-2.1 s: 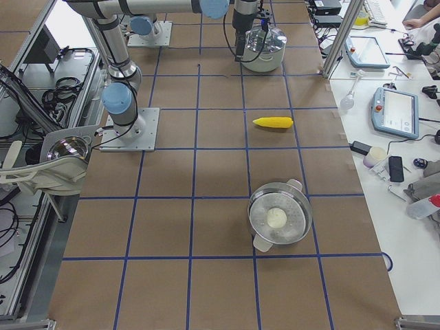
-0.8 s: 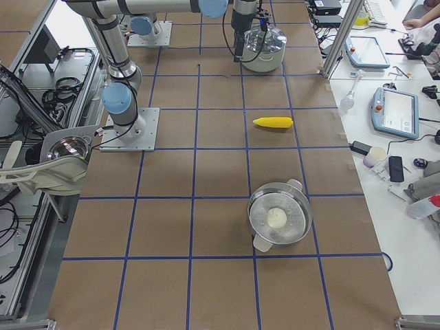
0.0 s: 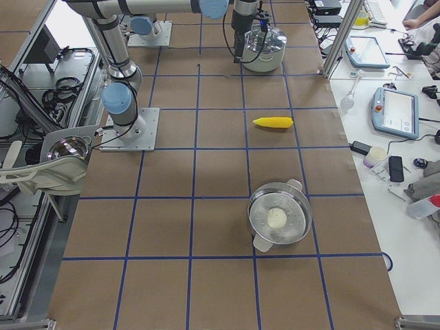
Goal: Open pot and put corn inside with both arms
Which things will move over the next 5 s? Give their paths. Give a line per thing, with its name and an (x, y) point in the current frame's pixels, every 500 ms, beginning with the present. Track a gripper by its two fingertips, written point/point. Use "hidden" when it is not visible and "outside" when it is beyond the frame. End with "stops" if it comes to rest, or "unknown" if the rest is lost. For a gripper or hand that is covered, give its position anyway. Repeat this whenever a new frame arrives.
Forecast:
yellow corn cob: (274, 122) (274, 122) (274, 122) (274, 122) (274, 122) (274, 122) (274, 123) (273, 112) (271, 94) (268, 76) (264, 58)
glass pot lid: (264, 38) (264, 38) (264, 38) (264, 38) (264, 38) (264, 38) (264, 38) hidden hidden hidden (258, 11)
robot's left gripper: outside outside outside outside outside outside/(254, 6) (261, 16)/(264, 25) (265, 26)/(268, 35) (266, 29)/(267, 35) (269, 19)/(270, 24) outside/(266, 4)
robot's right gripper: (236, 49)/(236, 62) (238, 49)/(238, 63) (253, 62)/(253, 75) (269, 85)/(268, 99) (275, 103)/(274, 116) (273, 114)/(273, 127) (272, 119)/(271, 129) (276, 119)/(275, 125) (273, 96)/(271, 102) (265, 72)/(264, 77) (263, 59)/(263, 63)

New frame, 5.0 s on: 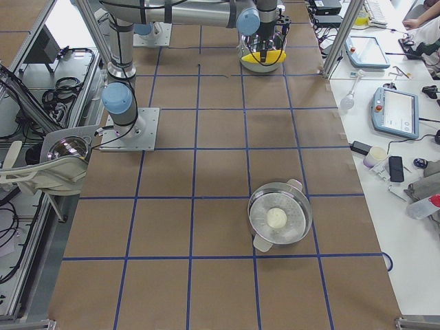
yellow corn cob: (264, 57) (269, 36) (269, 30) (267, 32) (266, 41) (265, 49) stops
glass pot lid: (258, 11) (250, 10) (244, 13) (241, 19) stops
robot's left gripper: outside/(265, 3) outside (247, 3)/(247, 7) (246, 9)/(246, 13) (245, 13)/(244, 17) (244, 13)/(244, 17) (244, 13)/(244, 17) (246, 4)/(246, 11) outside outside outside
robot's right gripper: (263, 58)/(263, 62) (270, 35)/(270, 39) (268, 30)/(268, 33) (266, 33)/(267, 38) (266, 25)/(267, 35) (262, 24)/(264, 34) (257, 34)/(256, 47) (248, 43)/(246, 56) (248, 44)/(245, 57) (246, 41)/(244, 54) (246, 39)/(244, 52)

